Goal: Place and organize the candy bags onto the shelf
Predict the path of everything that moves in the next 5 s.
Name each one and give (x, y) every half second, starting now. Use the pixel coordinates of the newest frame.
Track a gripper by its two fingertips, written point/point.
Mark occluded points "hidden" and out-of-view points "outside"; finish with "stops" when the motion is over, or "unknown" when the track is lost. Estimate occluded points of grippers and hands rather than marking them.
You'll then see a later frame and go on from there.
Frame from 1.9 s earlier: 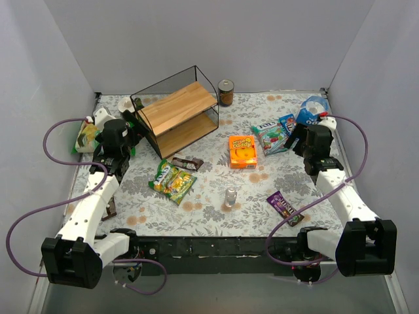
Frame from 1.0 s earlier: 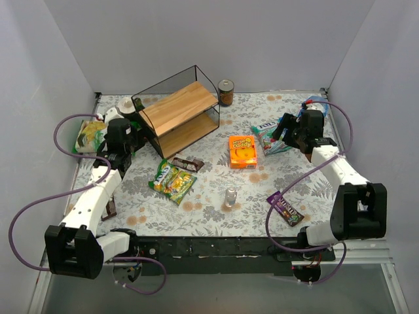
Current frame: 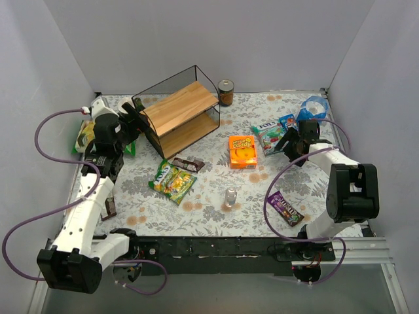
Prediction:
teal candy bag: (271, 137) (270, 137) (268, 136) (265, 128) (264, 108) (222, 92) (195, 97) (192, 101) (193, 98) (191, 92) (191, 93)
robot's left gripper: (126, 130)/(146, 116) (129, 123)/(149, 110) (129, 122)/(149, 108) (131, 122)/(150, 109) (131, 123)/(150, 110) (129, 134)/(148, 119) (128, 138)/(147, 122) stops
robot's right gripper: (276, 150)/(289, 160) (274, 141)/(282, 152) (280, 147)/(280, 147) (278, 130)/(278, 130) (270, 103)/(270, 103) (228, 88)/(228, 88) (204, 93)/(204, 93) (206, 104)/(206, 104) (212, 105)/(212, 105) (206, 96)/(206, 96) (206, 90)/(214, 103)

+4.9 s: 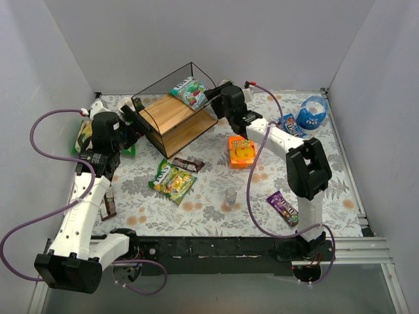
green and yellow candy bag: (172, 182) (172, 182) (172, 182) (172, 182) (173, 182) (175, 181) (175, 181) (175, 178) (183, 170) (185, 127) (177, 109)
robot's left gripper: (126, 138)/(145, 122) (129, 143)/(148, 128) (141, 165)/(157, 149) (148, 180)/(163, 165) (151, 186)/(163, 175) (155, 185)/(163, 178) (157, 190)/(164, 183) (148, 179)/(160, 168) (135, 173)/(149, 161) (134, 177)/(148, 163) (134, 178)/(149, 165)
robot's right gripper: (206, 92)/(212, 104) (205, 100)/(220, 108) (192, 158)/(208, 162) (180, 170)/(195, 178) (184, 184)/(198, 192) (184, 188)/(193, 193) (188, 188)/(188, 189) (189, 185)/(189, 185) (187, 168)/(187, 168) (186, 122)/(186, 122) (179, 89)/(179, 89)

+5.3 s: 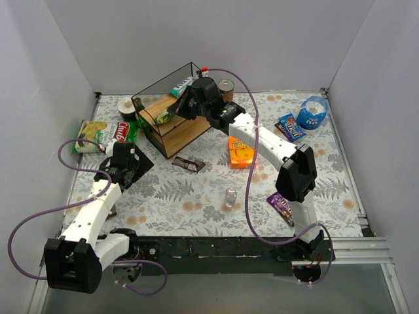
robot's left gripper: (133, 178)/(149, 165) (133, 179)/(148, 165) (133, 178)/(148, 165) (133, 179)/(148, 165) (130, 179)/(149, 163) (133, 170)/(151, 155) (139, 168)/(156, 154) (141, 168)/(158, 154) (143, 170)/(160, 156) stops
robot's right gripper: (169, 109)/(169, 109) (174, 119)/(174, 119) (174, 119)/(174, 119) (173, 116)/(176, 119) (175, 110)/(188, 119) (213, 128)/(229, 136) (206, 157)/(216, 162) (199, 164)/(210, 170) (196, 160)/(206, 165) (198, 162)/(205, 164) (204, 160)/(215, 156)

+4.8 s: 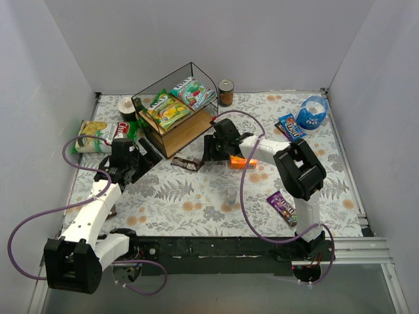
brown candy packet: (187, 164) (187, 164) (187, 164) (183, 164) (183, 163) (190, 167) (195, 166) (192, 160) (192, 160) (190, 159) (193, 155)
robot's left gripper: (144, 172)/(161, 157) (143, 173)/(161, 158) (143, 173)/(161, 158) (143, 173)/(161, 158) (142, 173)/(160, 158) (142, 173)/(160, 158) (138, 172)/(155, 157) (125, 165)/(143, 147) stops
robot's right gripper: (203, 160)/(213, 159) (199, 157)/(208, 153) (195, 162)/(203, 157) (194, 166)/(202, 159) (196, 164)/(196, 164) (201, 168)/(201, 168) (206, 166)/(206, 166) (193, 145)/(193, 145) (191, 153)/(198, 148) (195, 163)/(202, 158) (198, 161)/(198, 161)

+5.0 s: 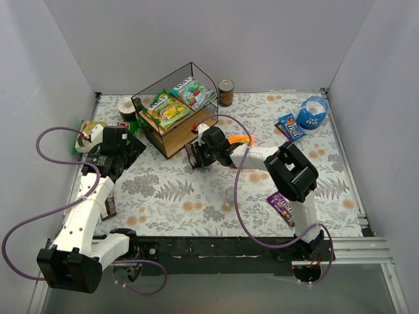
brown candy packet: (193, 155) (191, 149) (179, 140) (170, 144) (170, 144) (170, 144) (171, 145) (170, 144) (167, 141) stops
robot's left gripper: (122, 166)/(139, 147) (122, 166)/(140, 147) (125, 162)/(142, 143) (129, 156)/(147, 137) (132, 158)/(149, 139) (131, 158)/(148, 138) stops
robot's right gripper: (198, 161)/(198, 161) (198, 157)/(198, 157) (184, 145)/(185, 145) (175, 145)/(176, 144) (180, 153)/(187, 147) (184, 145)/(194, 146) (179, 159)/(186, 164) (178, 152)/(183, 155) (178, 149)/(178, 149) (175, 148)/(175, 148) (171, 147)/(175, 149)

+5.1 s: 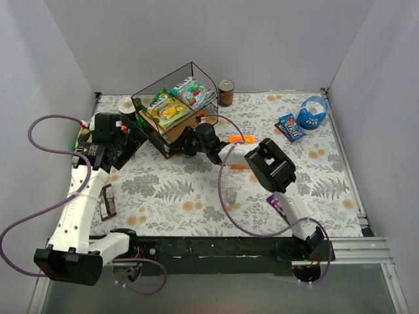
brown candy packet: (107, 202) (107, 202) (107, 202) (107, 202) (109, 202) (132, 200) (160, 198) (164, 200) stops
robot's left gripper: (128, 157)/(145, 138) (127, 156)/(144, 137) (104, 196)/(117, 175) (95, 202)/(107, 182) (97, 205)/(108, 185) (126, 197)/(132, 175) (158, 193)/(164, 172) (146, 189)/(154, 169) (148, 211)/(155, 196) (151, 211)/(157, 199) (151, 211)/(158, 198)
robot's right gripper: (170, 146)/(176, 149) (178, 143)/(189, 149) (210, 138)/(223, 143) (223, 142)/(236, 147) (233, 142)/(245, 148) (235, 140)/(247, 146) (212, 155)/(222, 156) (189, 180)/(198, 179) (181, 190)/(187, 189) (173, 193)/(178, 192) (176, 191)/(176, 191)

